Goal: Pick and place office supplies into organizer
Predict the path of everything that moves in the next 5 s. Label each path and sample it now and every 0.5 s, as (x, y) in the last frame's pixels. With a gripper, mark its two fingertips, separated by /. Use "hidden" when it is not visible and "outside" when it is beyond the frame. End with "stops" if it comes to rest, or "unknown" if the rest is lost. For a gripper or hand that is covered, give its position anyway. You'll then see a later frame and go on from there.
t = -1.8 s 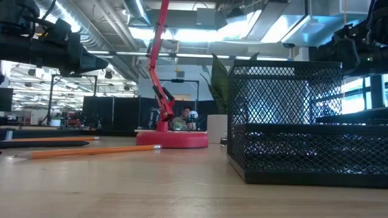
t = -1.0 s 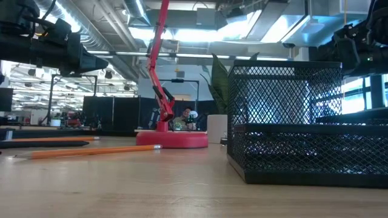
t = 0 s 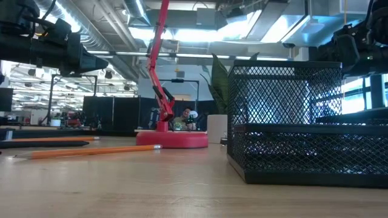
robot's right gripper: (295, 69)/(295, 74) (295, 69)/(295, 74) (296, 60)/(296, 65) (292, 55)/(291, 61) (325, 85)/(324, 93) (339, 121)/(334, 122) (342, 147)/(338, 145) (341, 152)/(337, 149) (348, 166)/(343, 162) (346, 165)/(345, 163) (344, 163)/(343, 162)

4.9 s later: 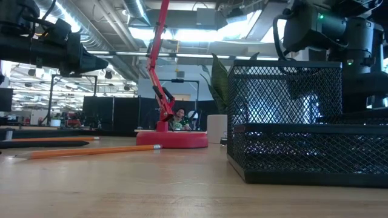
black pen: hidden hidden (283, 43) (274, 14) (268, 48) (267, 73) (272, 95) (274, 107) (275, 111) stops
robot's right gripper: (345, 164)/(344, 163) (319, 120)/(318, 121) (253, 11)/(252, 15) outside (232, 27)/(230, 33) (230, 53)/(228, 58) (242, 61)/(239, 67) (248, 76)/(243, 81) (250, 42)/(245, 50) (315, 62)/(313, 70) (322, 92)/(319, 96)

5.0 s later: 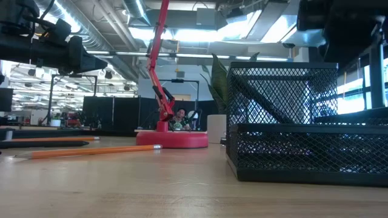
robot's right gripper: (322, 92)/(319, 96) (344, 128)/(342, 128) (344, 135)/(349, 137) (351, 157)/(358, 159) (348, 157)/(354, 159) (344, 152)/(345, 157) (355, 152)/(353, 158) (360, 163)/(358, 167) (358, 166)/(353, 166) (350, 165)/(348, 163) (344, 164)/(344, 161)

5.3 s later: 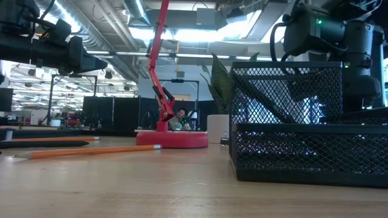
black pen: hidden hidden hidden hidden hidden (275, 68) (270, 53) (270, 46) (288, 71) (283, 95) (281, 105)
robot's right gripper: (344, 164)/(344, 161) (346, 163)/(346, 161) (347, 163)/(347, 162) (342, 159)/(342, 159) (302, 124)/(302, 124) (241, 37)/(242, 39) outside (239, 25)/(238, 29) (252, 32)/(250, 36) (250, 60)/(249, 64) (258, 49)/(253, 59)

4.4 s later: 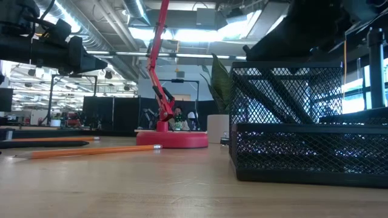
black pen: (283, 93) (281, 103) (279, 111) stops
robot's right gripper: (250, 60)/(249, 63) (253, 59)/(249, 67) outside/(273, 12) (295, 75)/(294, 77) (301, 94)/(295, 93) (307, 120)/(298, 117) (316, 139)/(305, 135) (319, 148)/(307, 146) (318, 148)/(312, 147) (318, 146)/(314, 144) (322, 142)/(321, 141)

